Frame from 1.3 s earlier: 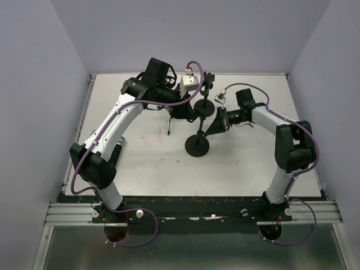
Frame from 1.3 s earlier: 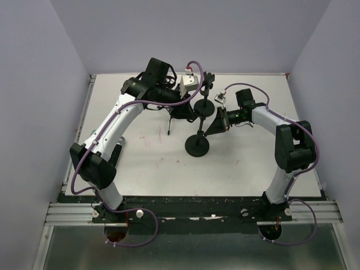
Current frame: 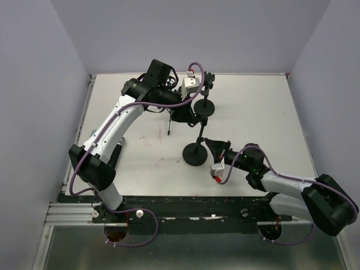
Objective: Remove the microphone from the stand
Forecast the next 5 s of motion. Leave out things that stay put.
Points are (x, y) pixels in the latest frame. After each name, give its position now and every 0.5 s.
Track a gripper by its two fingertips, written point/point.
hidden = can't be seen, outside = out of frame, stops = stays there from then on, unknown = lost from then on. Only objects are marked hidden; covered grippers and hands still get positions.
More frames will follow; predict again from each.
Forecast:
robot's left gripper: (194, 117)/(195, 121) (194, 117)/(195, 121) (195, 117)/(195, 121) (195, 118)/(195, 121) (194, 118)/(195, 121) (194, 118)/(195, 121) (194, 118)/(195, 122) (195, 119)/(195, 123) (195, 119)/(196, 123) (194, 123)/(195, 126) (192, 130)/(193, 133)
robot's right gripper: (206, 141)/(206, 141) (212, 146)/(212, 140) (214, 134)/(220, 123) (208, 143)/(210, 142) (206, 139)/(206, 139) (206, 139)/(206, 139) (206, 139)/(206, 139) (206, 146)/(206, 145) (217, 139)/(221, 128) (211, 127)/(218, 111) (201, 142)/(201, 128)

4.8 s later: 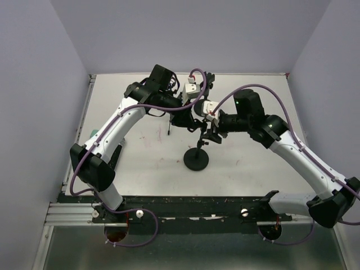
black round-base microphone stand with small clip: (197, 147) (195, 152) (194, 152) (203, 139) (216, 121) (227, 108) stops
robot's left gripper: (194, 123)/(195, 127) (191, 135)/(191, 138) (186, 124)/(190, 139) (177, 115)/(184, 129) (174, 113)/(182, 126) (145, 95)/(160, 109) (132, 93)/(150, 102) (121, 81)/(141, 89) (125, 106)/(144, 111) (128, 103)/(146, 110) (124, 114)/(143, 115)
robot's right gripper: (201, 136)/(203, 121) (201, 144)/(201, 131) (197, 145)/(197, 133) (200, 134)/(201, 131) (226, 103)/(232, 99) (230, 81)/(249, 75) (239, 83)/(260, 84) (242, 87)/(263, 87) (238, 81)/(258, 82) (241, 84)/(262, 85) (239, 84)/(260, 85)

